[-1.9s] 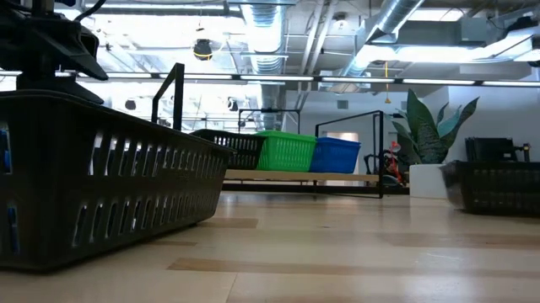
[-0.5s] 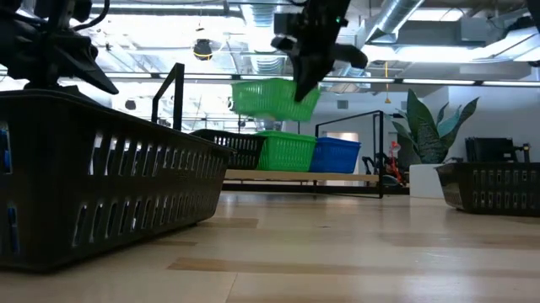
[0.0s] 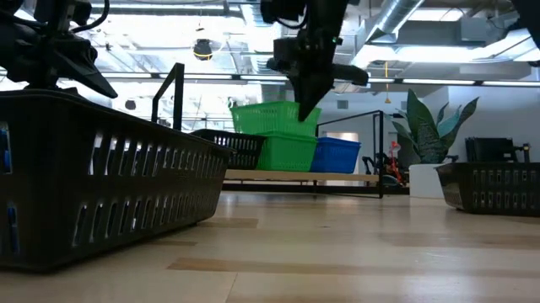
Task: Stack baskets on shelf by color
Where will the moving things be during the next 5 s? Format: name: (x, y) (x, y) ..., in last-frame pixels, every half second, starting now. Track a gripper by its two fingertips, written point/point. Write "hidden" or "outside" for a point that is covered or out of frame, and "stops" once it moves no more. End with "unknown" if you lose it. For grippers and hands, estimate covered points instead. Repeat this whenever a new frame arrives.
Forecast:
green plastic basket: (275, 121) (273, 122) (272, 123) (276, 135) (281, 146) stops
black plastic basket: (496, 189) (496, 189) (496, 189) (496, 189) (496, 189) (496, 189) (496, 188) (495, 188) (434, 144) (307, 26) (244, 63)
robot's right gripper: (299, 120)/(298, 120) (297, 123)/(295, 122) (296, 124)/(293, 123) (298, 124)/(288, 121) (301, 69)/(297, 72) (392, 103)/(407, 103) (427, 153)/(459, 156) (435, 195)/(459, 194) (419, 157)/(420, 157) outside (252, 62)/(252, 62)

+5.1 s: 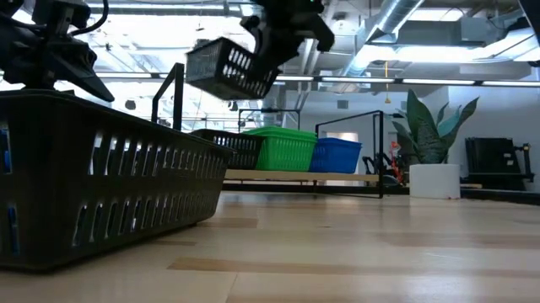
black plastic basket: (232, 70) (227, 85) (222, 100) (218, 114) (217, 126) (217, 138) (217, 146) stops
black plastic basket: (94, 179) (94, 179) (94, 179) (94, 179) (94, 179) (94, 179) (94, 179) (94, 179) (94, 179) (97, 179) (111, 180)
robot's left gripper: (105, 117)/(112, 101) (103, 121)/(110, 105) (102, 123)/(109, 107) (103, 124)/(110, 108) (102, 125)/(109, 110) (101, 126)/(108, 110) (79, 130)/(88, 113) (75, 131)/(84, 113) (77, 129)/(85, 112) (77, 135)/(86, 118) (77, 134)/(87, 117)
robot's right gripper: (248, 75)/(248, 75) (247, 102)/(246, 102) (240, 98)/(239, 98) (241, 121)/(240, 121) (244, 123)/(240, 121) (250, 122)/(241, 118) (249, 51)/(253, 66) (210, 32)/(221, 59) (178, 106)/(195, 125) (191, 149)/(206, 160) (191, 167)/(201, 173)

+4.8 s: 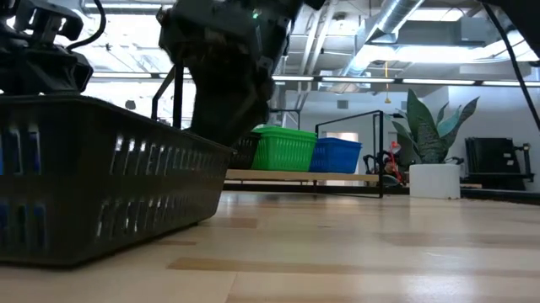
black plastic basket: (100, 179) (128, 182) (312, 89) (254, 51) (240, 101) (233, 121) (227, 141) stops
robot's left gripper: (77, 134)/(86, 117) (78, 134)/(87, 117) (80, 135)/(89, 118) (87, 134)/(96, 117) (94, 133)/(104, 117) (100, 131)/(109, 115) (102, 130)/(111, 115) (100, 132)/(110, 117) (44, 146)/(52, 136) (49, 128)/(49, 128) outside
robot's right gripper: (191, 153)/(203, 162) (198, 174)/(205, 178) (260, 97)/(260, 98) (248, 33)/(248, 33) (225, 75)/(224, 74) (222, 83)/(220, 81) (221, 79)/(213, 72) (269, 56)/(265, 62) (313, 84)/(312, 86) (354, 38)/(351, 42) outside

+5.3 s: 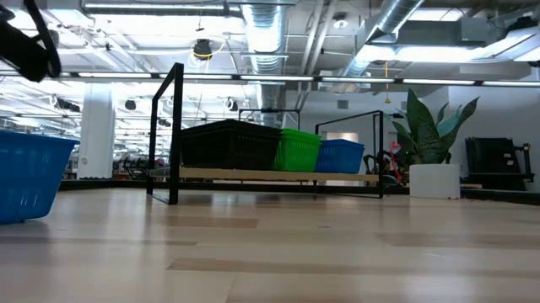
blue plastic basket: (13, 177) (173, 181) (333, 184) (364, 185) (364, 185) (364, 185) (366, 153) (360, 92) (340, 39) (320, 72) (315, 111)
robot's left gripper: outside (44, 155)/(44, 155) (257, 106)/(257, 106) outside outside outside outside outside (147, 5)/outside (149, 32)/(161, 16) (162, 40)/(175, 27)
robot's right gripper: outside outside outside outside outside/(442, 20) outside/(441, 142) (455, 150)/(448, 150) outside outside (336, 53)/(336, 53) (337, 99)/(337, 99)

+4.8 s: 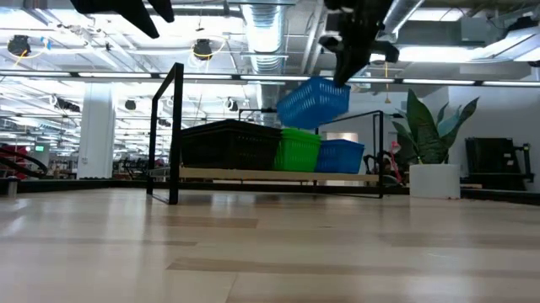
blue plastic basket: (313, 103) (319, 123) (324, 133) (325, 136) (325, 136) (326, 139) (330, 152) stops
robot's left gripper: (159, 39)/(172, 25) (163, 40)/(177, 27) (163, 40)/(177, 27) (162, 41)/(175, 29) (163, 41)/(176, 29) (168, 39)/(183, 28) (169, 39)/(184, 27) outside outside (120, 15)/outside (116, 47)/(100, 22)
robot's right gripper: (333, 85)/(333, 85) (340, 106)/(340, 106) (341, 120)/(337, 119) (343, 119)/(332, 117) (339, 106)/(332, 105) (320, 101)/(320, 101) (333, 119)/(333, 119) outside outside (409, 16)/(408, 18) (414, 61)/(413, 63)

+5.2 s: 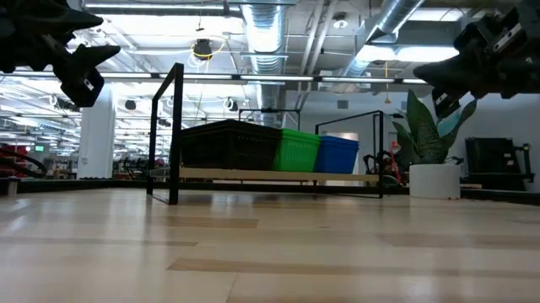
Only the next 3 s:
robot's right gripper: (415, 67)/(413, 69) (422, 112)/(421, 114) (423, 115)/(422, 117) stops

